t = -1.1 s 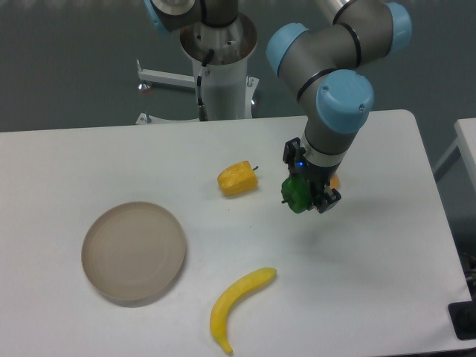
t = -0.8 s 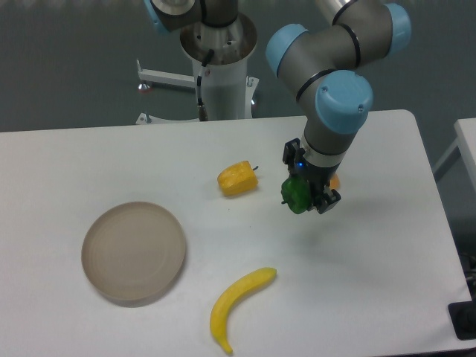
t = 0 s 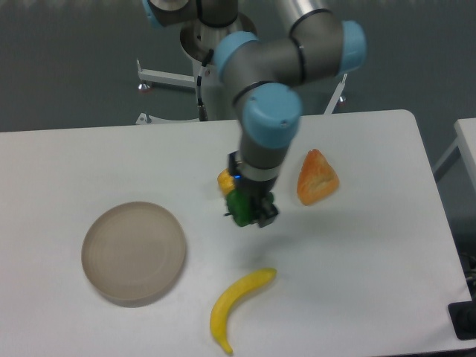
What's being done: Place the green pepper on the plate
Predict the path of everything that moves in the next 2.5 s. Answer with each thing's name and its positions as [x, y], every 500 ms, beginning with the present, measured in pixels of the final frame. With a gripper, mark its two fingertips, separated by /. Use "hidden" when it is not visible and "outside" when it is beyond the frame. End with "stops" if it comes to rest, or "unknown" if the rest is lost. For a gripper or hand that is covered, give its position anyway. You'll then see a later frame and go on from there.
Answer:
green pepper: [248, 206] [165, 233] [137, 242] [135, 246] stops
gripper: [253, 207]/[251, 204] [161, 237]/[160, 234] [139, 252]/[133, 240] [144, 262]/[128, 228] [221, 244]/[194, 213] [295, 223]/[268, 191]

